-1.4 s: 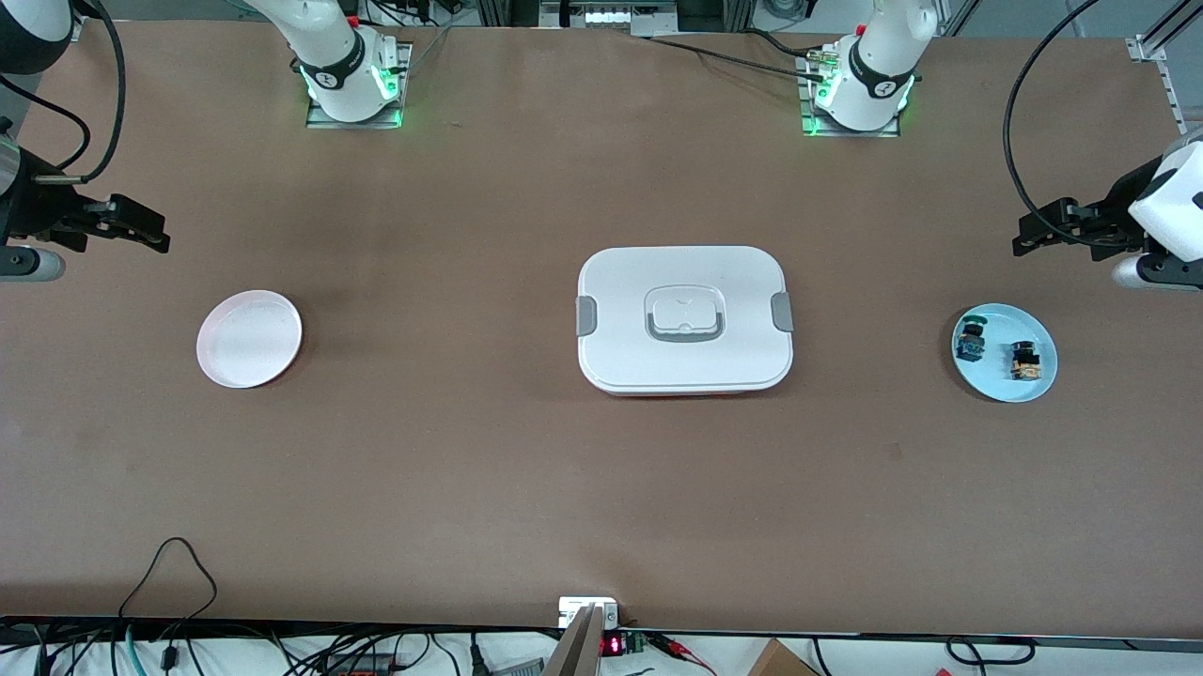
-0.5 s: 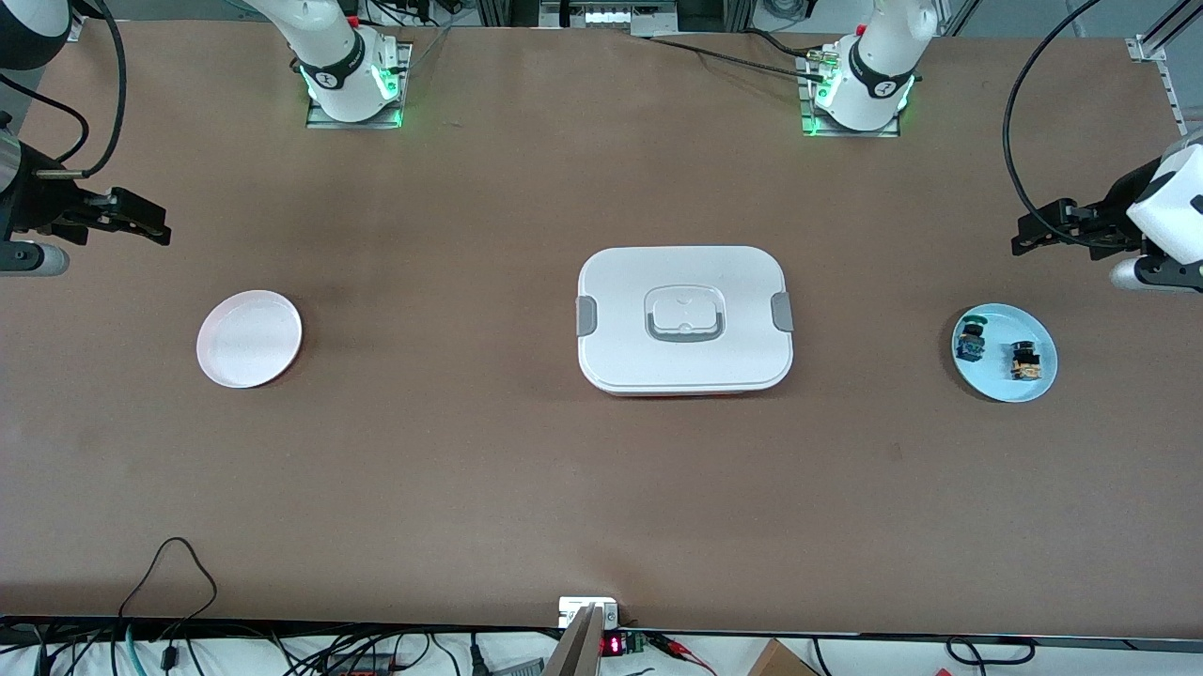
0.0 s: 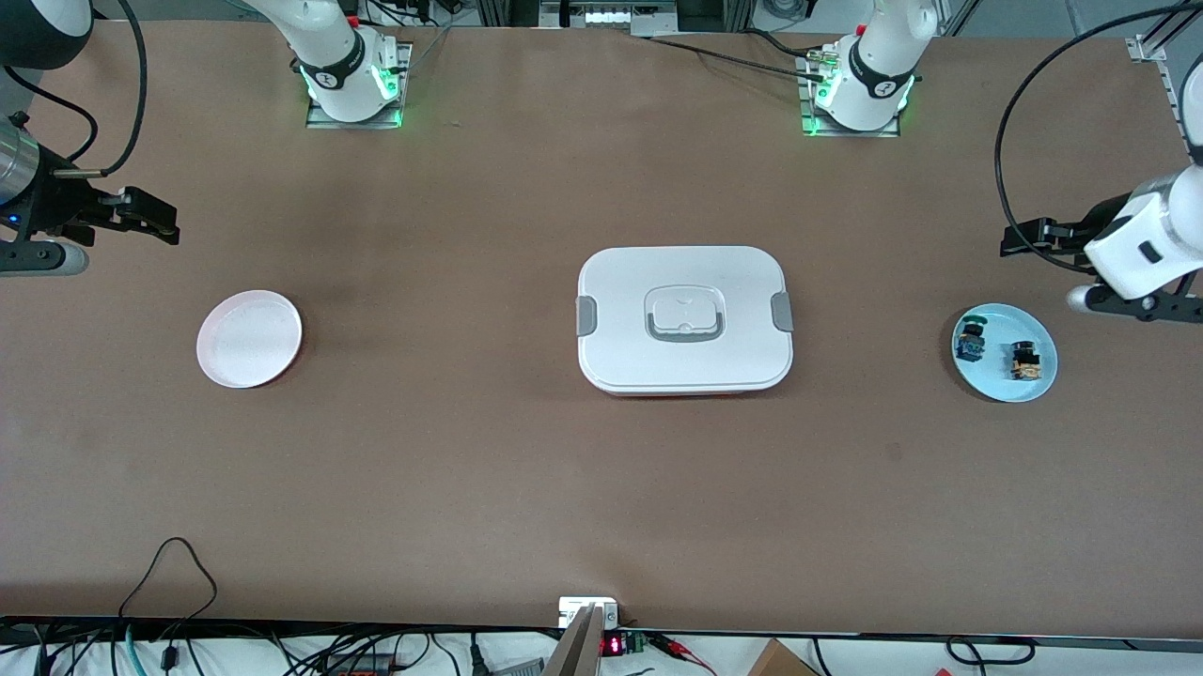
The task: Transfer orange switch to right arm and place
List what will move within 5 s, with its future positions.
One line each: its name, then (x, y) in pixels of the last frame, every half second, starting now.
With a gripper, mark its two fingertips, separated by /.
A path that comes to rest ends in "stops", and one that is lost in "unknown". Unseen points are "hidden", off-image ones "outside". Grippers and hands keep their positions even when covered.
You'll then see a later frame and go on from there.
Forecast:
orange and black switch: (1024, 359) (1024, 359) (1024, 359) (1024, 359) (1024, 359) (1024, 359) (1024, 359) (1024, 359) (1005, 342) (960, 304) (914, 265)
robot's left gripper: (1004, 249)/(1073, 257) (1012, 266)/(1066, 296) (1024, 282)/(1051, 332) (1041, 324)/(1052, 374) (1043, 333)/(1048, 381) (1033, 333)/(1038, 380) (1025, 332)/(1031, 379) (1022, 335)/(1028, 377) (1025, 341)/(1030, 376) (1026, 304)/(1027, 344) (961, 244)/(949, 289)
robot's right gripper: (95, 239)/(172, 238) (85, 235)/(163, 235) (100, 234)/(178, 232) (100, 234)/(177, 232) (84, 194)/(163, 194) (124, 207)/(200, 197) (87, 245)/(163, 242) (88, 247)/(164, 243) (88, 248)/(163, 244) (66, 247)/(147, 245) (42, 245)/(125, 246)

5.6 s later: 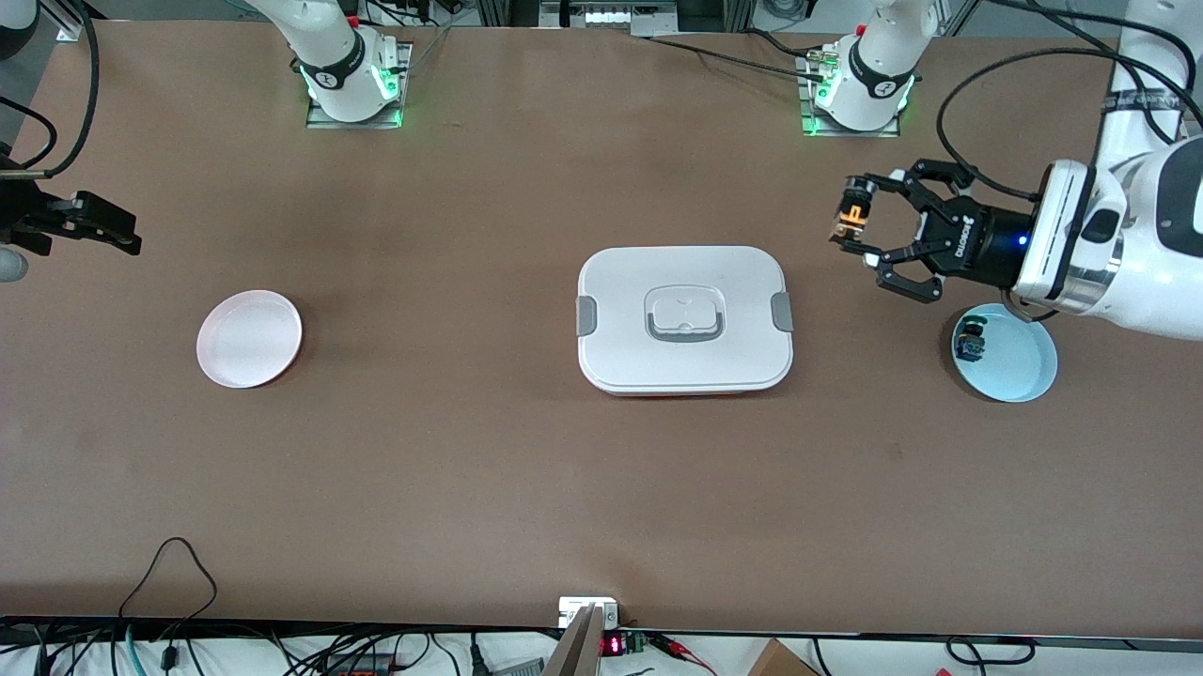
orange and black switch: (853, 212) (776, 187) (757, 182) (726, 171) (727, 175) stops
robot's left gripper: (860, 182)/(842, 240) (780, 156)/(769, 220) (762, 153)/(753, 217) (728, 143)/(721, 207) stops
robot's right gripper: (52, 248)/(134, 248) (51, 248)/(132, 249) (68, 261)/(145, 261) (163, 263)/(218, 251) (285, 229)/(308, 198) (455, 244)/(459, 212) (578, 214)/(591, 179) (681, 178)/(698, 155) (697, 193)/(716, 175) (705, 188)/(724, 169) (709, 193)/(728, 166)

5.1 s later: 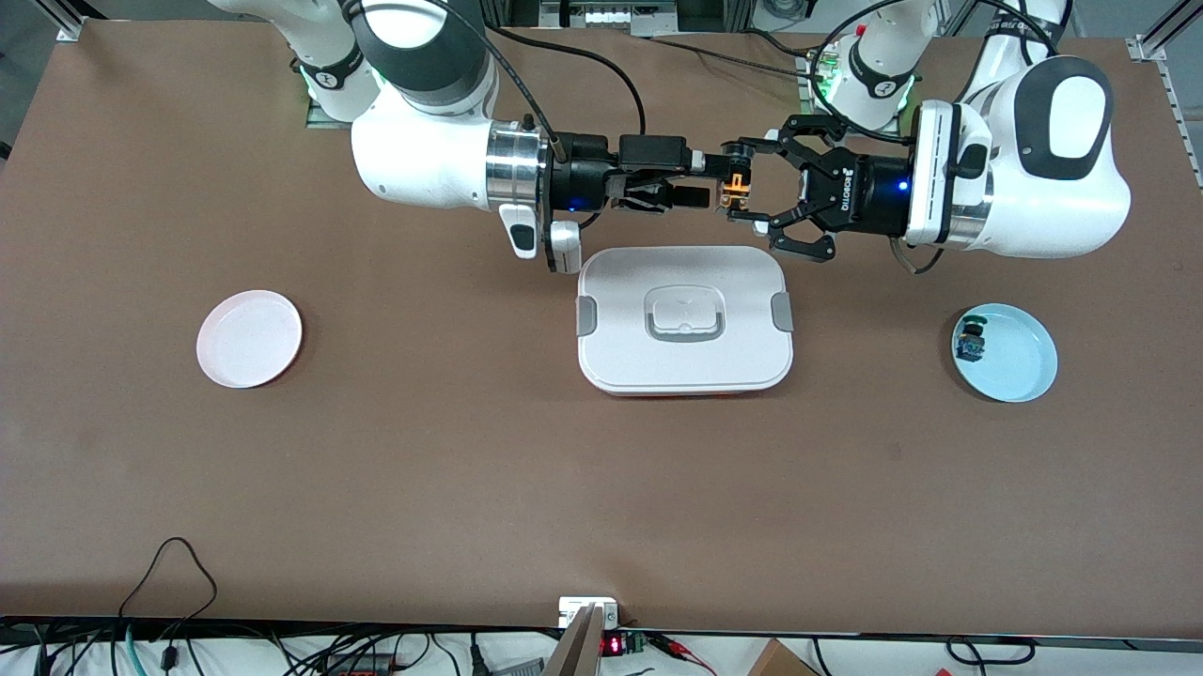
orange and black switch: (737, 175) (737, 175) (737, 175) (737, 175) (737, 175) (737, 175) (667, 205) (579, 244) (491, 283) (405, 283) (327, 285)
robot's left gripper: (736, 148)/(729, 211) (736, 148)/(729, 211) (736, 148)/(729, 211) (738, 147)/(731, 211) (739, 145)/(731, 211) (779, 138)/(768, 223) (899, 157)/(883, 239) (936, 159)/(923, 240) (973, 201)/(966, 277) (996, 254)/(1012, 323) (1043, 273)/(1085, 331)
robot's right gripper: (709, 197)/(729, 168) (720, 194)/(738, 162) (734, 191)/(750, 164) (744, 188)/(753, 173) (745, 188)/(754, 173) (744, 188)/(753, 173) (727, 201)/(736, 185) (596, 242)/(598, 225) (502, 293)/(505, 280) (405, 283)/(412, 271) (321, 287)/(338, 273)

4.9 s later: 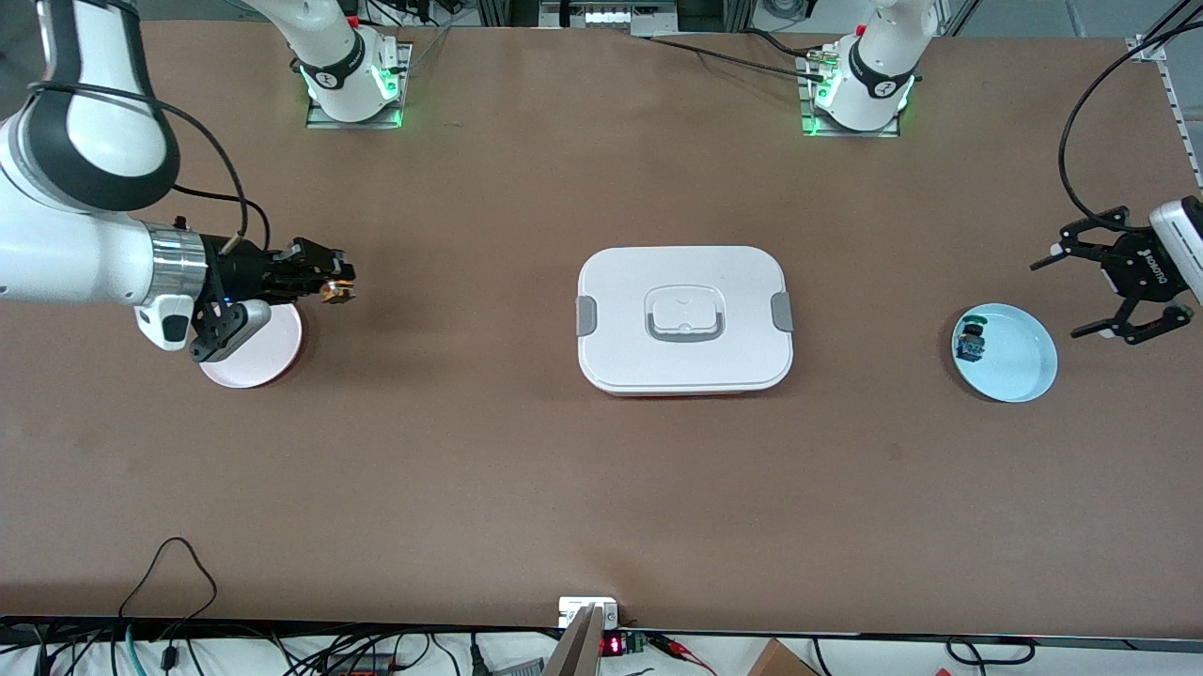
orange and black switch: (336, 282) (288, 299) (240, 317) (220, 328) (231, 330) (242, 332) (249, 331) stops
robot's left gripper: (1033, 271)/(1069, 332) (1078, 263)/(1147, 307) (1066, 250)/(1140, 267) (1027, 251)/(1099, 256) (1030, 246)/(1100, 242) (1022, 243)/(1093, 240) (1022, 242)/(1093, 239) (1027, 248)/(1098, 245) stops
robot's right gripper: (335, 286)/(351, 274) (257, 294)/(276, 278) (211, 327)/(225, 305) (201, 346)/(209, 323) (212, 346)/(216, 324) (233, 348)/(235, 327) (243, 343)/(245, 323) (247, 342)/(247, 322) (249, 350)/(249, 317) (237, 363)/(242, 316) (189, 374)/(210, 322)

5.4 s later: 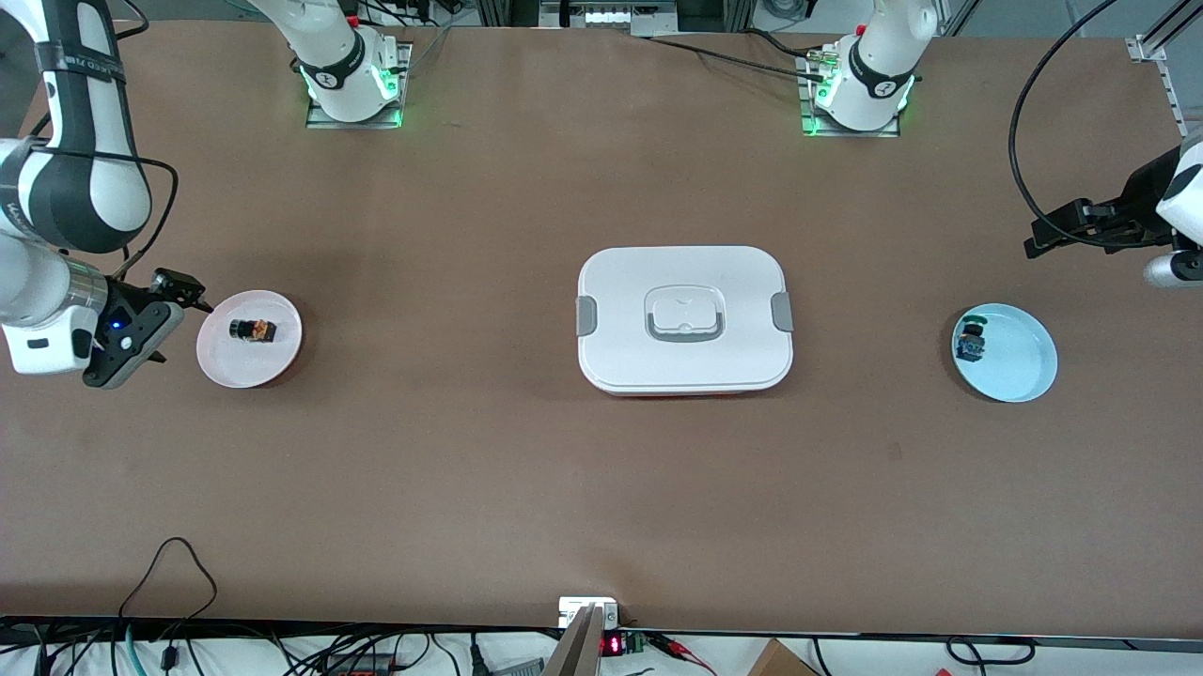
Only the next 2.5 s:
robot's right gripper: (161, 354)/(205, 310) (152, 294)/(213, 280) (90, 263)/(168, 258) (72, 285)/(151, 293) (71, 285)/(147, 287) (79, 277)/(152, 280)

